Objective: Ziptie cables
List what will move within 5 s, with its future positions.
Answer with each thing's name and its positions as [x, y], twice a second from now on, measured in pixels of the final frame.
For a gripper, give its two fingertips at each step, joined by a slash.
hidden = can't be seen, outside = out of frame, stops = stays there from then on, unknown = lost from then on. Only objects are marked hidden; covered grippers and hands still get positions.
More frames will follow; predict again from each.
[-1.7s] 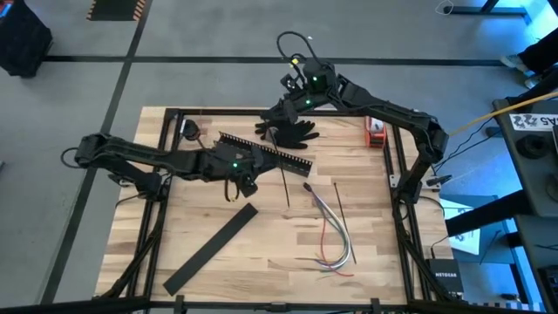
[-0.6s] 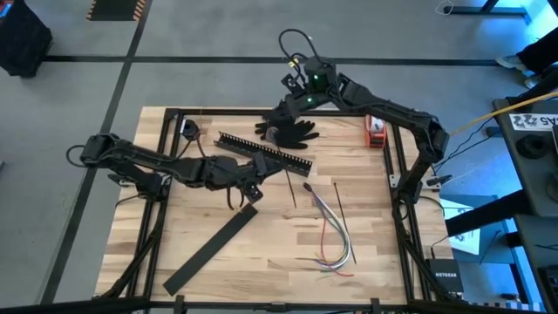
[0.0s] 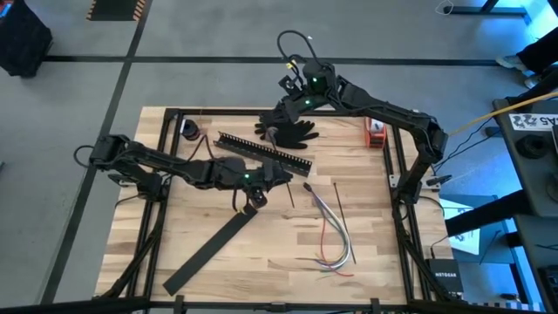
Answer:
black zip tie: [282, 164] [282, 165] [276, 161] [265, 141] [259, 121] stops
robot's left gripper: [292, 178]/[290, 181] [291, 191]/[290, 192] [288, 182]/[288, 182] [263, 144]/[263, 144] [260, 133]/[260, 133] [255, 128]/[255, 128] stops
robot's right gripper: [260, 121]/[260, 121] [261, 121]/[261, 121] [261, 120]/[261, 120] [258, 112]/[258, 112] [253, 98]/[253, 98] [253, 102]/[253, 102] [253, 103]/[253, 103] [253, 103]/[253, 103] [253, 103]/[253, 103] [252, 106]/[252, 106] [252, 110]/[252, 110]

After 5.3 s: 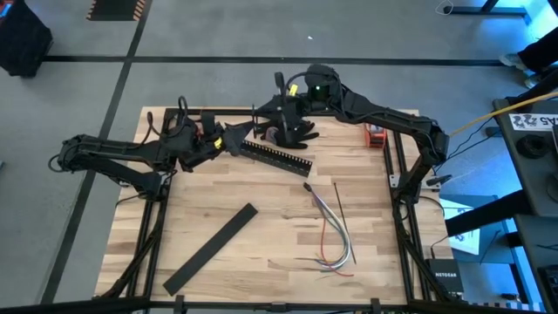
black zip tie: [254, 120] [250, 117] [250, 117] [250, 124] [253, 150] [265, 160] [267, 163] [268, 165] [269, 166] [265, 155] [262, 131]
robot's left gripper: [254, 121]/[254, 121] [248, 117]/[248, 117] [252, 124]/[254, 126] [238, 121]/[242, 126] [247, 134]/[248, 143] [259, 148]/[257, 154] [274, 159]/[272, 163] [278, 175]/[275, 178] [279, 194]/[278, 195] [279, 174]/[279, 174] [271, 138]/[271, 138]
robot's right gripper: [251, 116]/[251, 116] [252, 118]/[252, 118] [252, 120]/[252, 120] [253, 118]/[253, 118] [258, 108]/[258, 108] [268, 115]/[268, 115] [267, 122]/[267, 122] [267, 122]/[267, 122] [267, 122]/[267, 122] [265, 119]/[265, 119] [258, 106]/[258, 106]

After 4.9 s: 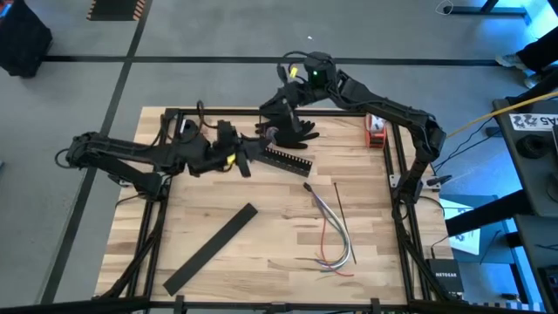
black zip tie: [262, 133] [258, 124] [256, 121] [256, 120] [255, 120] [255, 120] [255, 120] [255, 120] [254, 121] [254, 122] [255, 125]
robot's left gripper: [270, 140]/[270, 140] [268, 130]/[268, 130] [264, 127]/[264, 127] [264, 127]/[264, 127] [263, 126]/[263, 126] [263, 127]/[263, 127] [263, 126]/[263, 126] [263, 126]/[263, 126] [262, 124]/[262, 124] [259, 117]/[259, 117] [259, 117]/[259, 117]
robot's right gripper: [259, 109]/[259, 109] [255, 104]/[255, 104] [254, 108]/[254, 108] [254, 108]/[254, 108] [253, 110]/[253, 110] [253, 109]/[253, 109] [253, 109]/[253, 109] [253, 109]/[253, 109] [252, 111]/[252, 111] [252, 116]/[252, 116] [254, 119]/[254, 119]

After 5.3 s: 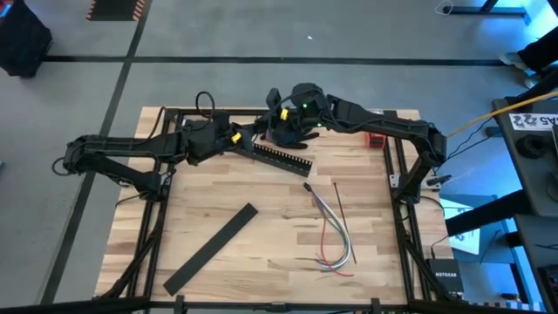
black zip tie: [255, 129] [255, 131] [256, 131] [257, 130] [257, 130] [257, 129] [255, 129] [245, 116] [236, 136] [235, 172] [233, 188]
robot's left gripper: [259, 120]/[259, 120] [259, 127]/[261, 127] [256, 133]/[259, 137] [249, 122]/[252, 126] [252, 117]/[254, 121] [257, 118]/[258, 120] [256, 114]/[256, 114] [239, 88]/[239, 89] [224, 120]/[227, 128] [211, 132]/[215, 140] [229, 145]/[232, 152]
robot's right gripper: [254, 128]/[254, 128] [253, 127]/[253, 127] [253, 123]/[253, 123] [253, 122]/[253, 122] [253, 122]/[253, 122] [253, 122]/[253, 122] [252, 128]/[252, 128] [256, 141]/[256, 141] [255, 144]/[255, 143] [257, 154]/[257, 144] [306, 149]/[305, 137]

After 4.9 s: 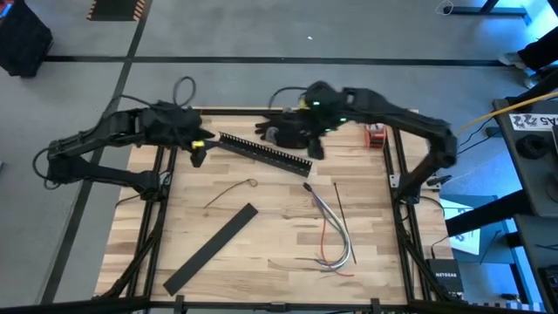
black zip tie: [345, 222] [345, 222] [345, 222] [345, 222] [345, 222] [346, 219] [347, 206] [345, 187] [343, 171] stops
robot's left gripper: [218, 140]/[222, 147] [264, 170]/[266, 177] [273, 175]/[275, 183] [273, 172]/[275, 179] [272, 170]/[275, 177] [272, 169]/[275, 177] [272, 169]/[275, 177] [273, 162]/[276, 170] [266, 136]/[269, 145] [263, 141]/[266, 150] [263, 142]/[266, 150]
robot's right gripper: [294, 148]/[294, 136] [337, 173]/[341, 164] [337, 183]/[344, 177] [335, 182]/[340, 178] [334, 181]/[338, 178] [338, 183]/[344, 178] [336, 185]/[340, 182] [327, 175]/[327, 175] [300, 135]/[300, 135] [320, 149]/[324, 142] [315, 158]/[319, 151]

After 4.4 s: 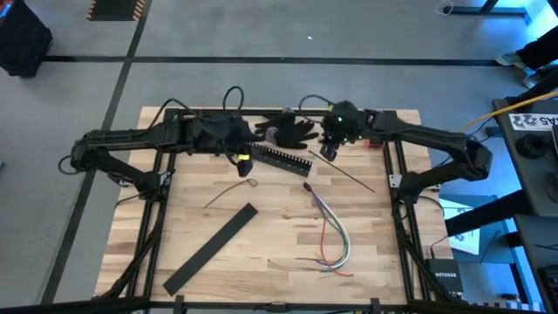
black zip tie: [343, 171] [343, 171] [343, 171] [337, 155] [331, 136] [324, 116] [314, 131] [306, 129] [299, 126] [294, 133] [293, 140]
robot's left gripper: [264, 140]/[266, 149] [263, 142]/[266, 150] [264, 141]/[266, 150] [264, 141]/[266, 149] [263, 131]/[267, 139] [284, 112]/[289, 118] [288, 110]/[292, 116] [291, 114]/[291, 115] [289, 120]/[289, 120] [282, 121]/[282, 121] [284, 130]/[284, 130]
robot's right gripper: [319, 143]/[322, 137] [317, 158]/[321, 151] [312, 158]/[314, 154] [315, 151]/[315, 151] [304, 110]/[304, 110] [291, 86]/[291, 86] [276, 107]/[276, 107] [274, 109]/[274, 109] [280, 113]/[281, 108] [298, 133]/[298, 125] [288, 141]/[288, 137]

